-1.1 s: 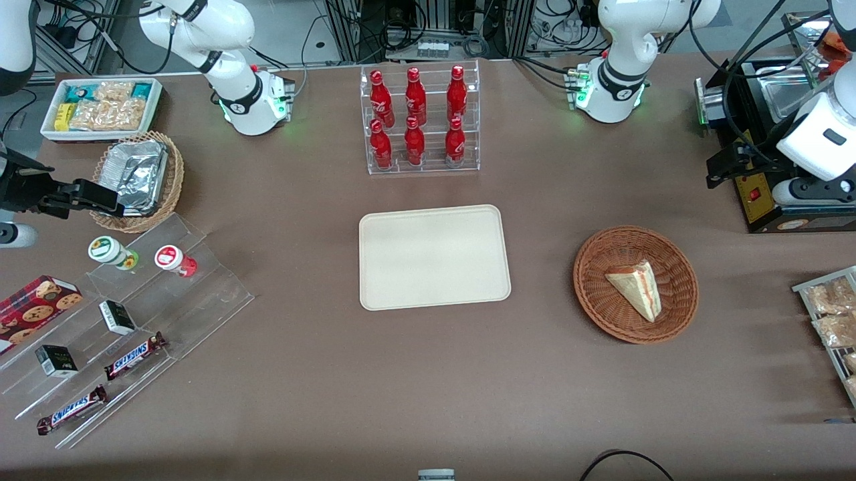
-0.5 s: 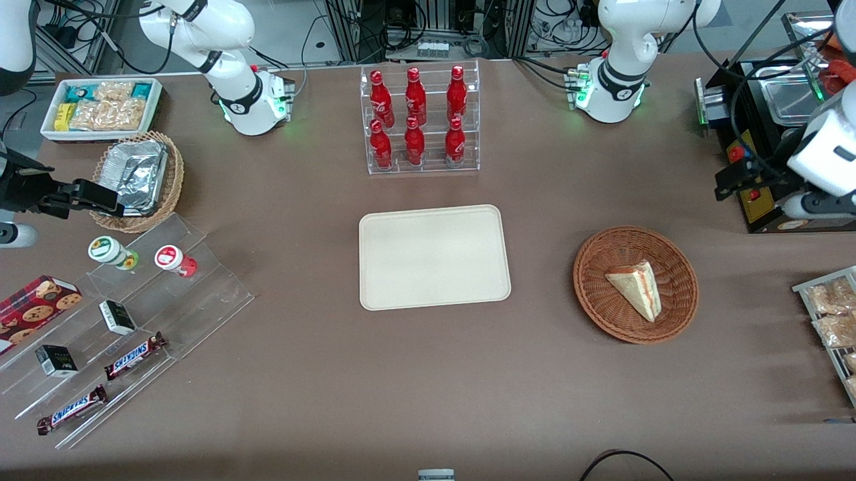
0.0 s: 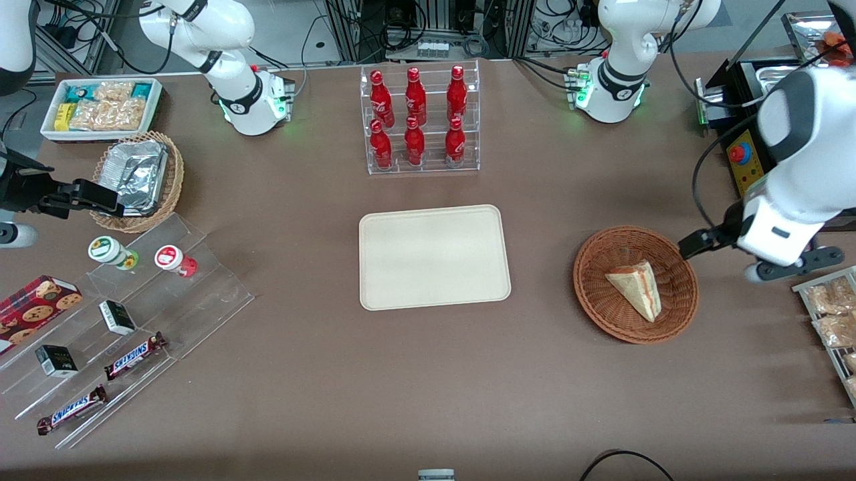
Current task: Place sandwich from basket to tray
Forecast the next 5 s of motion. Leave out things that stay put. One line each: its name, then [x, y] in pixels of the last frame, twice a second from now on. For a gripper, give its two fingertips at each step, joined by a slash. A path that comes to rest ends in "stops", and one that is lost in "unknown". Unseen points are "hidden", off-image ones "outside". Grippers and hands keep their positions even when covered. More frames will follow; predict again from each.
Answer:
triangular sandwich: [638, 287] [638, 287] [638, 287] [638, 287] [638, 288] [631, 285] [581, 274] [499, 265] [476, 261] [452, 258] [437, 255]
gripper: [684, 257]/[728, 245] [649, 281]/[682, 264] [634, 284]/[664, 266] [628, 285]/[656, 268] [633, 283]/[643, 277] [641, 273]/[647, 270] [579, 255]/[586, 253] [493, 247]/[499, 247] [449, 244]/[455, 244] [437, 241]/[442, 242] [430, 241]/[446, 242]

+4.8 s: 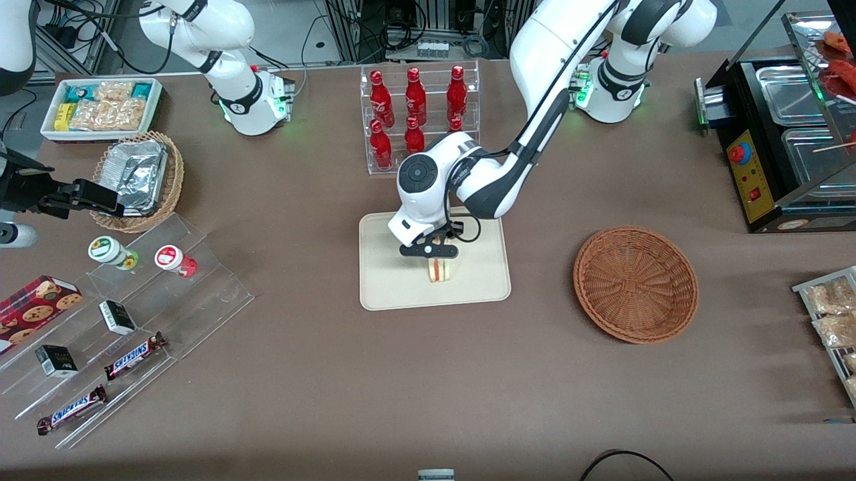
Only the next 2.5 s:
gripper: [434, 240]/[442, 241] [431, 244]/[465, 242] [505, 250]/[550, 241] [598, 246]/[648, 238] [668, 217]/[720, 212] [702, 199]/[755, 195]

